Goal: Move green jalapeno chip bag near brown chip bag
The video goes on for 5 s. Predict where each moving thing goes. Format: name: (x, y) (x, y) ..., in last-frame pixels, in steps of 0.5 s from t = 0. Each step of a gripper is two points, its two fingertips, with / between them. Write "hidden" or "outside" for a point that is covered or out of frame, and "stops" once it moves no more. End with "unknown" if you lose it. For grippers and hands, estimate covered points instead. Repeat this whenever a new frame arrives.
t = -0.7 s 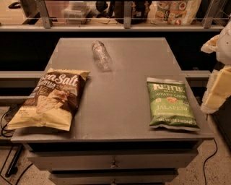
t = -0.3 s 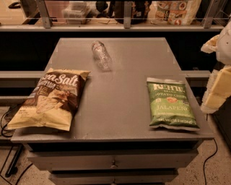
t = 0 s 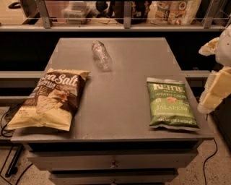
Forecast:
green jalapeno chip bag: (171, 104) (171, 104) (171, 104) (171, 104) (171, 104) (162, 100) (152, 97) (143, 97) (133, 98) (114, 102) (96, 102)
robot gripper: (202, 110)/(200, 52) (187, 116)/(188, 66) (174, 122)/(177, 77) (166, 125)/(169, 87) (162, 120)/(164, 98) (156, 108)/(156, 94) (149, 96)/(148, 91) (141, 95)/(140, 90) (134, 94)/(131, 89) (113, 98)/(111, 92) (95, 98)/(93, 92)

